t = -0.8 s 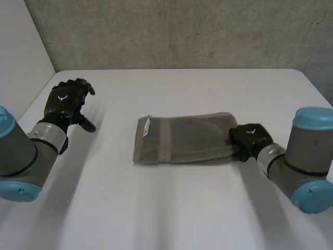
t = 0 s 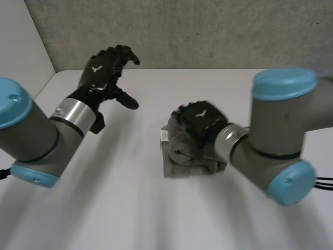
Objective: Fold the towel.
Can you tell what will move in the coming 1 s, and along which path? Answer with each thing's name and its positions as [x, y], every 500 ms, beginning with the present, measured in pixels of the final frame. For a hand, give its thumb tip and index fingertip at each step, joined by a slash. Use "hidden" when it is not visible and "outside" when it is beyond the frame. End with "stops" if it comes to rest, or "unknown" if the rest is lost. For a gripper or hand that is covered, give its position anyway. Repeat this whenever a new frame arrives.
left robot hand: [136, 106]/[138, 64] [183, 144]/[190, 108] [176, 167]/[183, 133]
right robot hand: [197, 152]/[175, 120] [220, 154]/[207, 113] [216, 163]/[201, 126]

